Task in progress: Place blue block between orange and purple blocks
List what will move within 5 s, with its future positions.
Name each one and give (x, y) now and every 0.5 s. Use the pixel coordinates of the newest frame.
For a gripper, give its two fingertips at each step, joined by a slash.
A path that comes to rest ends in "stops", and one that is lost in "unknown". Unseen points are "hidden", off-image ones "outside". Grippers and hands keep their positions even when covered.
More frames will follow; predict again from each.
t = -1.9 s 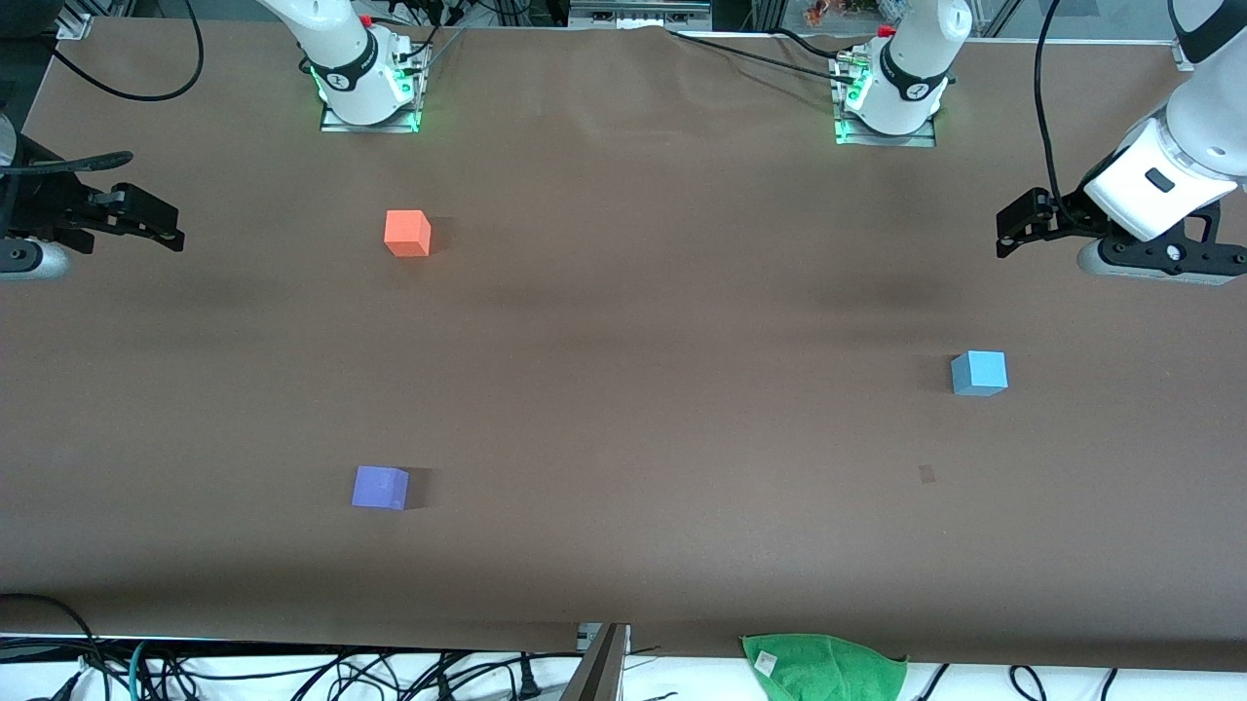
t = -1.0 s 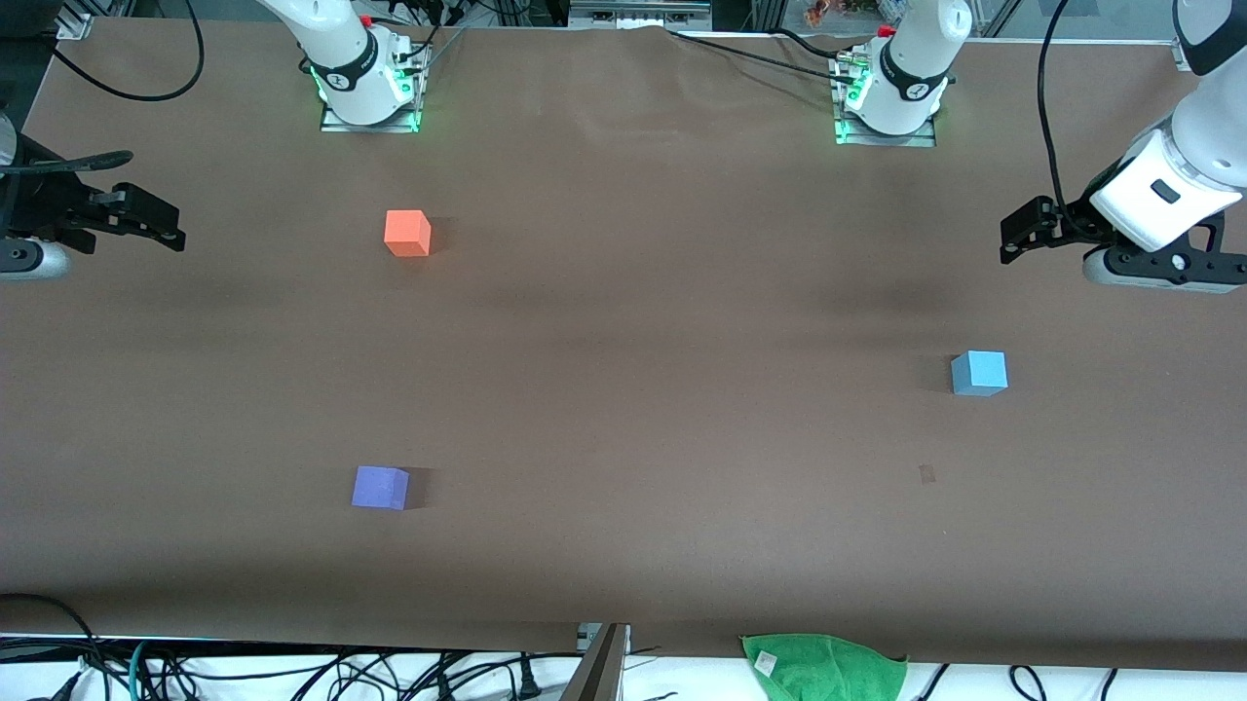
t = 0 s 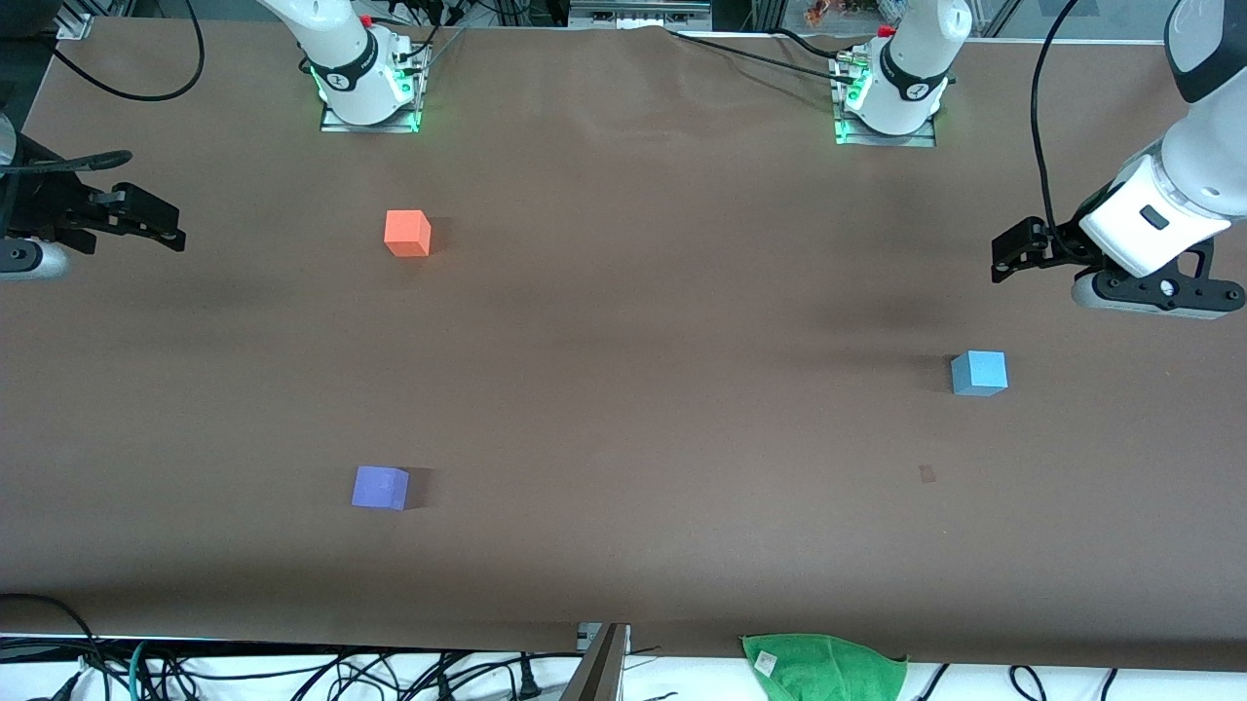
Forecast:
light blue block: (978, 372) (978, 372) (978, 372) (978, 372) (978, 372) (978, 372) (978, 372) (978, 372) (944, 359) (840, 321) hidden
robot's left gripper: (996, 274)/(1073, 283) (991, 279)/(1066, 287) (996, 282)/(1070, 289) (1007, 360)/(1082, 367) (986, 377)/(1048, 383) (959, 361)/(1014, 367) (957, 365)/(1010, 370) (954, 370)/(987, 372) (949, 351)/(982, 353) (843, 308)/(878, 313) (689, 301)/(722, 302)

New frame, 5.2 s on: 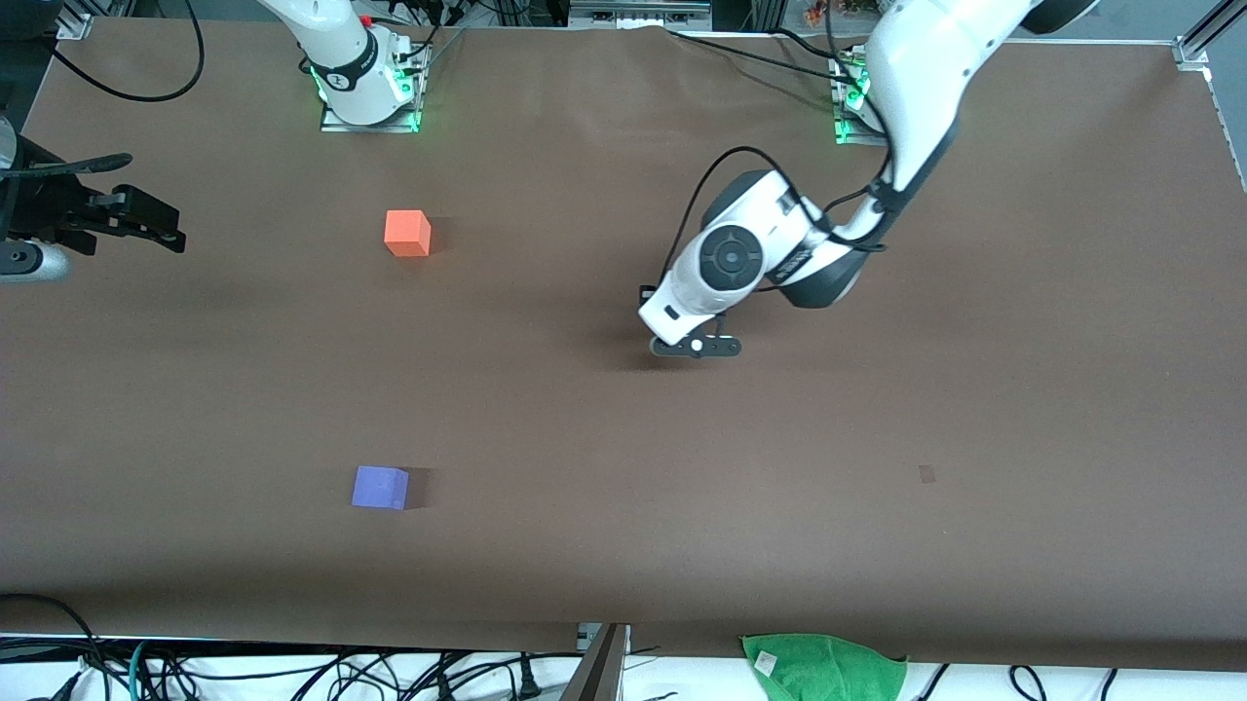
robot's left gripper: (661, 302)/(693, 303) (642, 308)/(672, 308) (633, 313)/(683, 312) (662, 292)/(718, 289) (801, 244)/(871, 229) (940, 255)/(1017, 254) (1014, 297)/(1091, 307) (1014, 245)/(1097, 256) (1016, 251)/(1097, 261) stops
robot's right gripper: (96, 247)/(179, 245) (96, 247)/(178, 245) (98, 249)/(180, 246) (109, 260)/(189, 257) (160, 292)/(233, 290) (250, 294)/(322, 292) (419, 299)/(486, 302) (521, 335)/(582, 337) (597, 349)/(651, 351) (626, 336)/(677, 339) (637, 329)/(688, 332)

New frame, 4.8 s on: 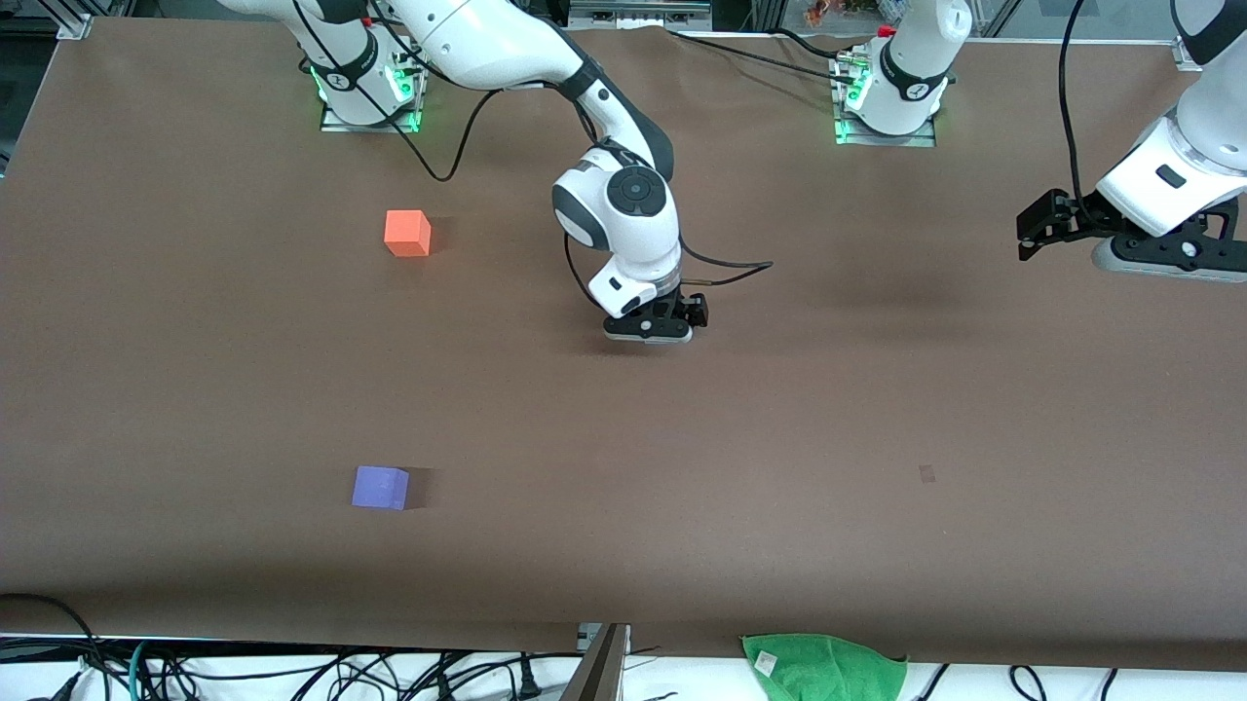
light blue block: hidden hidden hidden hidden (553, 366) (491, 370) (412, 367) (387, 353) stops
robot's right gripper: (636, 330)/(687, 334) (635, 334)/(685, 335) (645, 338)/(675, 339) (629, 354)/(661, 354) (559, 384)/(594, 382) (456, 401)/(493, 400) (368, 388)/(403, 389) (364, 371)/(391, 374) (366, 363)/(391, 364) stops

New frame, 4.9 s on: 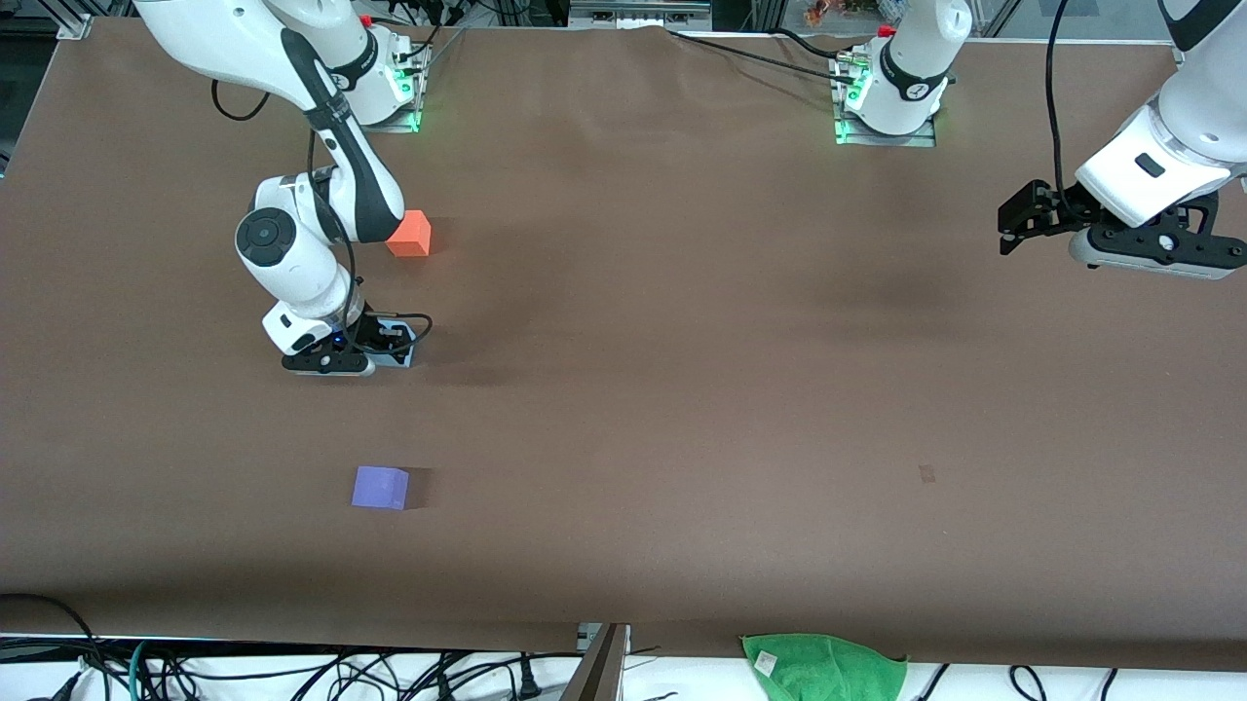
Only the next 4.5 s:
robot's right gripper: (364, 359)/(398, 360) (344, 366)/(396, 364) (288, 368)/(348, 360) (215, 327)/(286, 317) (184, 303)/(260, 292) (166, 267)/(246, 253) (79, 208)/(166, 201) (96, 190)/(180, 184) (107, 193)/(188, 188) (110, 208)/(190, 203)

